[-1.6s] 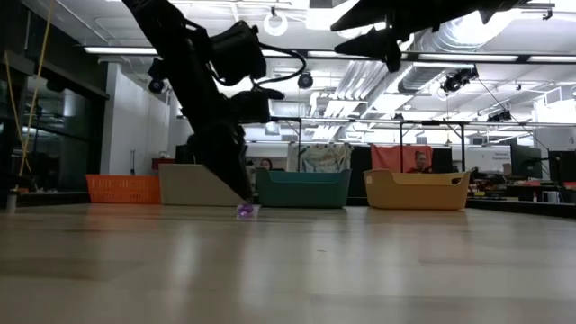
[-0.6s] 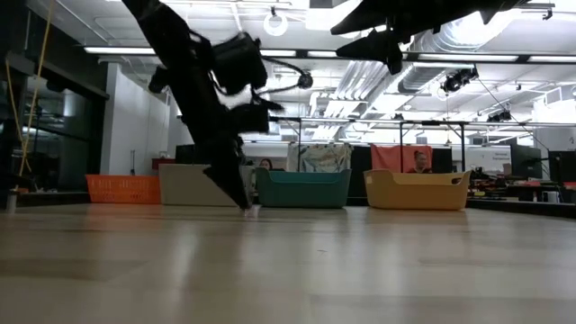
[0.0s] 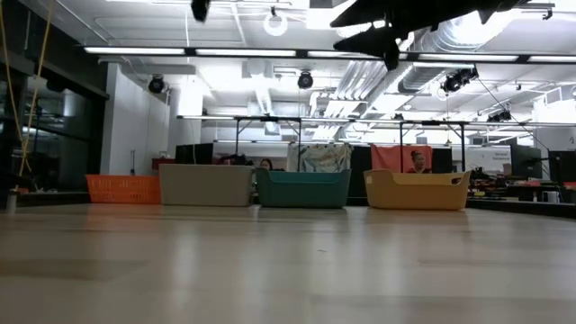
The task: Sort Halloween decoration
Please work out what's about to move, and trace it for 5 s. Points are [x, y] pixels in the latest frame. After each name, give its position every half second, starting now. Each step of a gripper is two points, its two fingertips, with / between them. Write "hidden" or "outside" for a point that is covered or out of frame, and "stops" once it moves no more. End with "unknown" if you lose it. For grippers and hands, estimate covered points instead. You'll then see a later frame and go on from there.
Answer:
robot's left gripper: outside outside outside [214, 141]/[214, 141] [198, 166]/[201, 166] [217, 107]/[225, 98] [212, 1]/outside outside outside outside outside
robot's right gripper: [330, 28]/[334, 48] outside/[327, 9] outside/[327, 10] outside/[329, 19] [326, 0]/[329, 21] [327, 4]/[330, 24] [327, 4]/[329, 25] outside outside/[327, 8] outside/[329, 24] [334, 18]/[334, 42]

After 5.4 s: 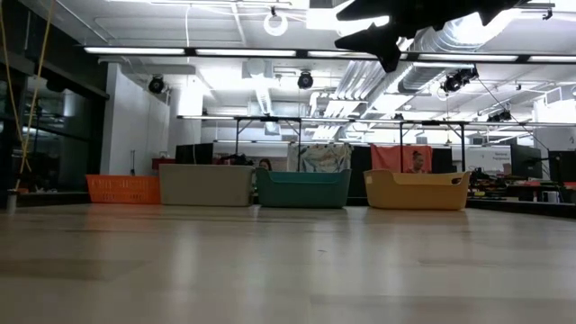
small purple ornament: hidden hidden hidden [158, 20] hidden [273, 18] [273, 24] hidden hidden hidden hidden
robot's left gripper: outside outside outside [198, 24]/[198, 24] outside [273, 15]/[273, 15] [271, 39]/[271, 39] [216, 143]/[216, 143] [196, 181]/[196, 181] [192, 181]/[200, 180] [252, 77]/[258, 67]
robot's right gripper: [337, 20]/[336, 44] [338, 25]/[338, 49] [338, 25]/[338, 49] [338, 24]/[337, 48] outside/[328, 11] outside/[328, 1] outside/[328, 2] outside/[330, 17] [329, 7]/[332, 30] stops

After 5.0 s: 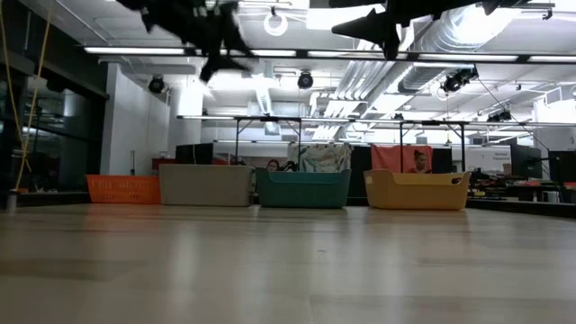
robot's left gripper: [252, 77]/[258, 67] outside outside [237, 6]/[237, 6] [237, 6]/[237, 6] [237, 2]/[237, 2] [237, 1]/[237, 1] [237, 1]/[237, 1] [237, 3]/[237, 3] stops
robot's right gripper: [329, 6]/[332, 30] outside/[332, 26] [330, 0]/[331, 25] [330, 1]/[331, 25] [331, 13]/[331, 15] [331, 13]/[331, 13] [331, 11]/[331, 11] outside outside outside outside

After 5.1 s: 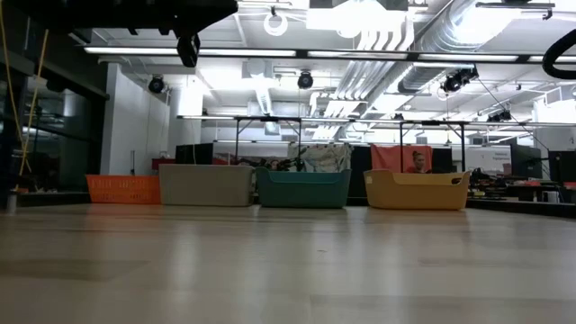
robot's left gripper: [237, 6]/[237, 6] [237, 6]/[237, 6] [237, 7]/[237, 7] outside outside outside outside [264, 1]/outside outside [301, 8]/outside [301, 11]/outside
robot's right gripper: outside outside [460, 28]/[460, 28] outside outside outside outside outside outside stops

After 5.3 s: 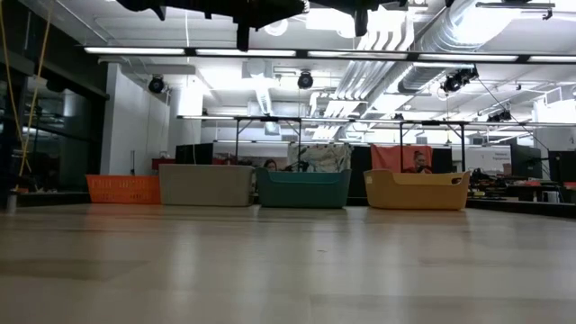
black toy spider: [303, 5] [285, 25] [220, 12] [200, 52] [173, 119] [155, 170] hidden hidden hidden hidden hidden
robot's left gripper: [302, 8]/[302, 8] [290, 26]/[290, 26] [222, 13]/[222, 13] [205, 32]/[205, 32] [165, 137]/[165, 137] [152, 172]/[153, 172] [155, 156]/[168, 154] [209, 17]/[209, 2] outside outside outside
robot's right gripper: outside [316, 8]/[317, 11] [349, 36]/[358, 50] [349, 37]/[359, 52] [349, 37]/[360, 54] [355, 48]/[367, 65] [359, 55]/[371, 70] [359, 53]/[369, 68] outside/[346, 25] outside/[344, 16] [400, 12]/[399, 40]

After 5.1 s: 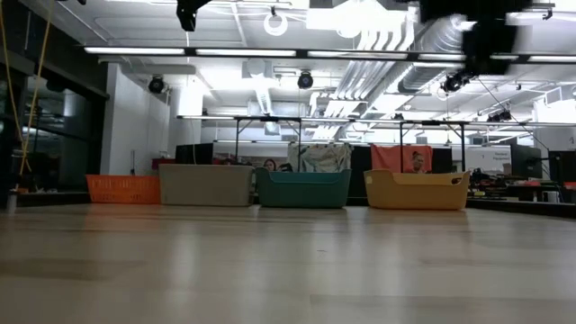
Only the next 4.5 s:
robot's left gripper: outside outside outside outside outside outside outside outside outside [295, 16]/[302, 5]
robot's right gripper: [459, 34]/[457, 62] outside outside outside [559, 129]/[559, 129] [315, 21]/[315, 21] [294, 5]/[294, 5] [296, 10]/[296, 10] [297, 15]/[297, 15] [298, 19]/[298, 19]

